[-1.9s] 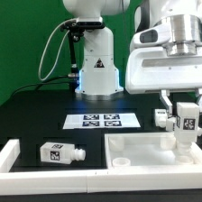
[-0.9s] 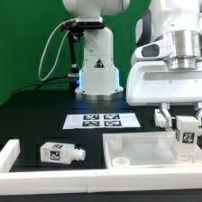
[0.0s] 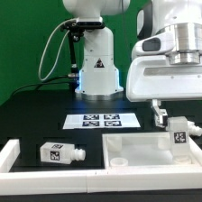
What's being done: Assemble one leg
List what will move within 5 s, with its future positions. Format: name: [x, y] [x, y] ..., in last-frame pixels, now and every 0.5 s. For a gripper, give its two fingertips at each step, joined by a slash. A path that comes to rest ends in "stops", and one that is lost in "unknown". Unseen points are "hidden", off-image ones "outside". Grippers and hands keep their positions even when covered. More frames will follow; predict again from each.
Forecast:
white table leg with tags: [180, 141] [180, 141] [180, 141] [182, 141] [184, 141] [184, 141] [183, 141] [183, 141] [184, 141] [185, 142] [185, 142]
gripper: [168, 125]/outside [161, 125]/[199, 125] [170, 129]/[194, 129] [174, 128]/[191, 130] [178, 129]/[191, 132] [178, 129]/[183, 133] [175, 127]/outside [169, 129]/outside [175, 132]/[198, 133] [178, 133]/[194, 135] [180, 133]/[185, 138]

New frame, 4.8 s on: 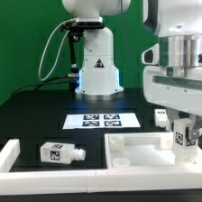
gripper: [179, 133]/[190, 137] [182, 133]/[185, 138] [177, 130]/outside [168, 134]/outside [179, 134]/[196, 135] [177, 134]/[189, 138] [177, 133]/[183, 139] [176, 132]/outside [169, 134]/outside [179, 134]/[196, 136] [180, 134]/[191, 138]

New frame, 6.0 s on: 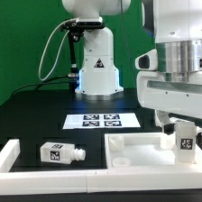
gripper: [171, 134]/[200, 142] [168, 135]/outside [178, 136]/[194, 138] [182, 135]/[189, 140] [184, 135]/[187, 140] [178, 134]/outside [166, 138]/outside [176, 139]/[192, 141] [180, 137]/[183, 142] [183, 136]/[182, 142] [181, 125]/[187, 135]

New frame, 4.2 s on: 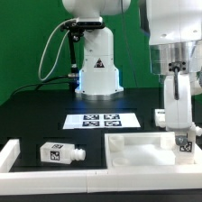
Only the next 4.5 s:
white table leg with tags: [185, 146] [185, 146] [185, 146] [185, 146] [185, 146] [185, 146] [185, 146] [184, 146] [182, 146] [181, 146]
white square tabletop: [156, 153] [156, 153] [156, 153] [156, 153] [156, 153] [156, 153] [156, 152] [155, 152] [153, 151] [152, 151]
gripper: [182, 137]/[182, 142] [183, 135]/[181, 145] [182, 111]/[196, 118] [173, 117]/[200, 123] [167, 126]/outside [171, 137]/outside [179, 137]/[195, 139] [180, 135]/[190, 140] [185, 135]/[185, 140] [182, 136]/[181, 142]

